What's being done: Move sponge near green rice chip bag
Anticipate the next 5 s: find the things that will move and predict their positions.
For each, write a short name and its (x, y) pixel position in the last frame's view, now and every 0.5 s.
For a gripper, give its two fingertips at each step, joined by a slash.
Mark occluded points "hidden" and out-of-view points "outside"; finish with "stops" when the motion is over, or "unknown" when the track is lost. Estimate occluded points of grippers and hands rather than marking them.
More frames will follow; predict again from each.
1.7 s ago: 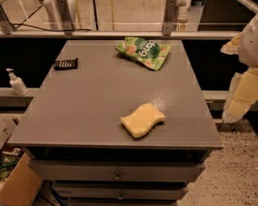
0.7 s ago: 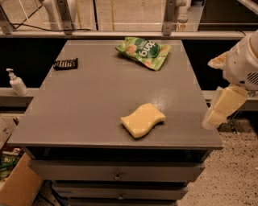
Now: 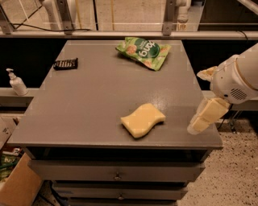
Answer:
yellow sponge: (143, 120) (143, 120) (143, 120) (143, 120) (143, 120) (141, 116) (139, 112) (141, 109) (148, 103) (164, 93) (169, 86)
white robot gripper with yellow fingers: (191, 131)/(198, 75) (172, 134)/(182, 84) (162, 137)/(174, 88) (158, 139)/(170, 90) (153, 141)/(166, 92) (149, 131)/(159, 97) (145, 120)/(152, 102) (149, 113)/(155, 101) (156, 107)/(162, 98) (173, 98)/(179, 89) (178, 91)/(184, 83)

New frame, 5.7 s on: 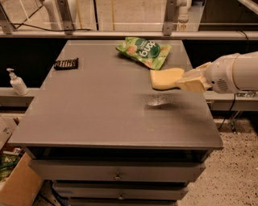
yellow sponge: (168, 79) (163, 73) (162, 67) (161, 63) (160, 61) (161, 59) (162, 56) (161, 61) stops
white robot gripper with yellow fingers: (177, 83)/(182, 76) (172, 76)/(177, 69) (170, 71)/(175, 63) (168, 66)/(173, 59) (167, 64)/(171, 57) (167, 63)/(172, 55) (168, 60)/(172, 53) (165, 68)/(181, 44) (168, 72)/(190, 39) (174, 73)/(199, 38) (183, 73)/(209, 38)

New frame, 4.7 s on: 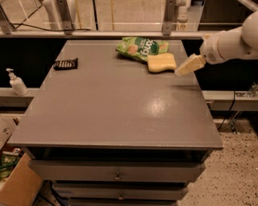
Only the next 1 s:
white robot gripper with yellow fingers: (176, 73)/(202, 37) (189, 74)/(215, 39) (205, 76)/(233, 43)

